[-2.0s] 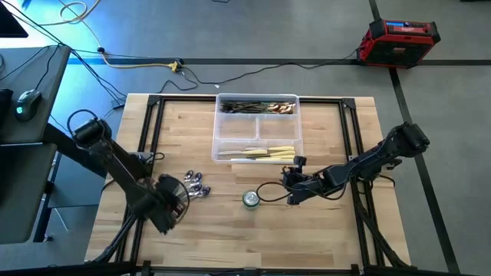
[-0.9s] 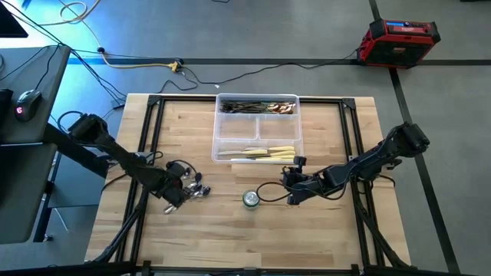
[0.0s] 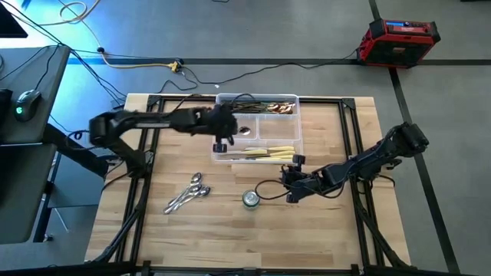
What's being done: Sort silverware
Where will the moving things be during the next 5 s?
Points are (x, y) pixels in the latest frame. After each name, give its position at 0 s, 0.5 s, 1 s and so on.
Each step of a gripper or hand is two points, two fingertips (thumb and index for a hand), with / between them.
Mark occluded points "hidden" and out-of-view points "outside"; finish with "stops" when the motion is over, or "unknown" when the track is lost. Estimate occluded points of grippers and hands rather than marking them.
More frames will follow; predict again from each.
silver spoon: (186, 189) (186, 189) (186, 189) (186, 189) (186, 189) (186, 189) (186, 189) (186, 189) (186, 189) (186, 184) (186, 178)
silver spoon: (183, 196) (183, 196) (183, 196) (183, 196) (183, 196) (183, 196) (183, 196) (183, 196) (183, 196) (184, 192) (185, 186)
human hand: outside (196, 274)/(188, 271) (212, 268)/(196, 271) outside outside outside outside outside outside outside outside
robot's left gripper: (232, 130)/(232, 130) (238, 128)/(238, 128) (238, 125)/(236, 128) (217, 123)/(218, 129) (188, 173)/(189, 176) (186, 179)/(188, 182) (191, 179)/(193, 183) (187, 178)/(189, 182) (188, 175)/(190, 178) (188, 193)/(188, 194) (189, 177)/(189, 177)
robot's right gripper: (280, 177)/(281, 172) (279, 171)/(280, 166) (279, 171)/(280, 166) (282, 184)/(283, 180) (283, 197)/(284, 191) stops

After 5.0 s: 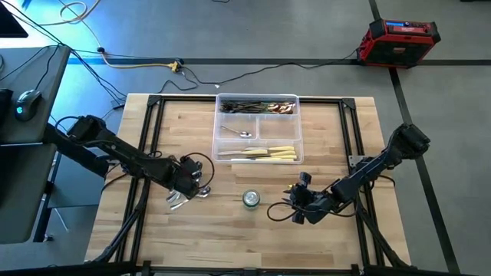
silver spoon: (191, 199) (191, 198) (192, 197) (210, 172) (228, 148) (239, 132) stops
silver spoon: (186, 178) (186, 178) (186, 178) (186, 178) (186, 178) (186, 178) (186, 178) (186, 178) (186, 177) (188, 173) (194, 161)
silver spoon: (185, 190) (185, 190) (185, 189) (185, 188) (185, 187) (185, 187) (185, 187) (185, 187) (185, 187) (186, 186) (192, 183)
robot's left gripper: (189, 177)/(189, 177) (193, 190)/(195, 194) (191, 193)/(193, 198) (199, 190)/(199, 190) (232, 141)/(232, 141) (241, 129)/(241, 129) (242, 124)/(240, 127) (225, 125)/(225, 131) (193, 181)/(195, 187) (182, 183)/(184, 186) (191, 183)/(191, 184)

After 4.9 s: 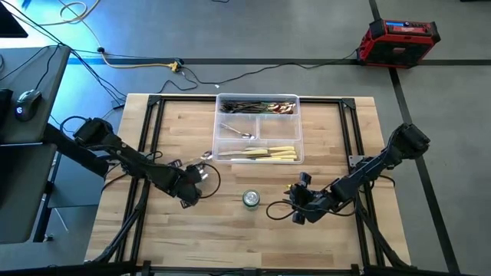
silver spoon: (192, 186) (200, 192) stops
robot's left gripper: (188, 183)/(189, 183) (197, 185)/(198, 187) (190, 166)/(193, 171) (196, 156)/(197, 161) (194, 162)/(196, 166) (192, 156)/(193, 161) (191, 154)/(192, 161) (194, 153)/(195, 160) (191, 149)/(193, 154) (196, 149)/(198, 156) (195, 150)/(196, 156)

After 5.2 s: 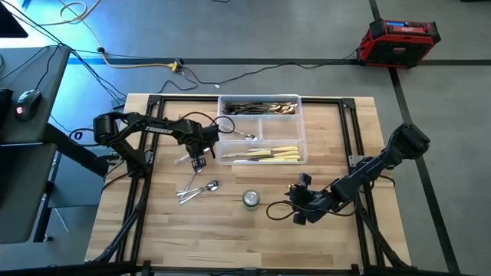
silver spoon: (193, 154) (191, 135) (222, 129) hidden hidden hidden (255, 127) (254, 128) (252, 128) (250, 129) (248, 131)
robot's left gripper: (195, 151)/(196, 152) (199, 133)/(199, 133) (235, 130)/(235, 130) (246, 129)/(246, 129) (249, 124)/(249, 124) (261, 128)/(261, 128) (258, 125)/(258, 125) (256, 126)/(256, 126) (254, 125)/(253, 127) (255, 124)/(252, 128) (254, 121)/(249, 126)

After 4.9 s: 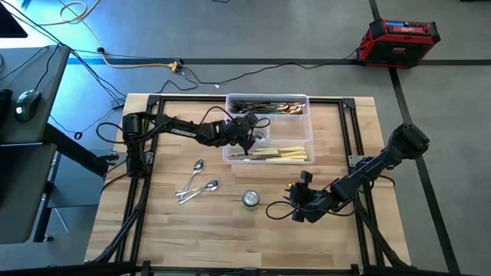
silver spoon: (193, 175) (193, 175) (193, 175) (193, 175) (193, 178) (193, 179) (194, 168) (232, 146) (240, 140) (248, 134) (249, 132)
robot's left gripper: (255, 122)/(250, 127) (238, 120)/(236, 128) (196, 166)/(201, 174) (189, 171)/(194, 178) (192, 170)/(197, 176) (193, 173)/(197, 178) (197, 166)/(198, 166) (239, 140)/(239, 140) (250, 130)/(250, 130) (252, 127)/(251, 129) (228, 127)/(228, 131)

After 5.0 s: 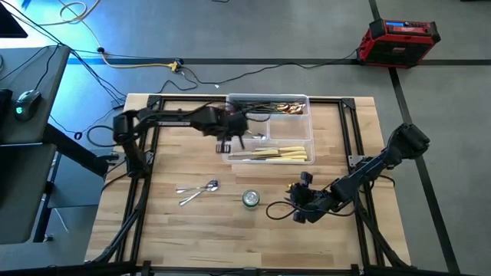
silver spoon: (197, 189) (197, 189) (197, 189) (200, 185) (218, 160) (229, 149) (238, 142) (247, 134) stops
robot's left gripper: (228, 127)/(228, 131) (189, 178)/(190, 182) (194, 184)/(194, 189) (199, 184)/(199, 184) (211, 152)/(211, 152) (249, 123)/(249, 123) (248, 131)/(248, 131) (243, 122)/(243, 125) (217, 162)/(218, 165) (205, 185)/(206, 188) (207, 183)/(209, 189)

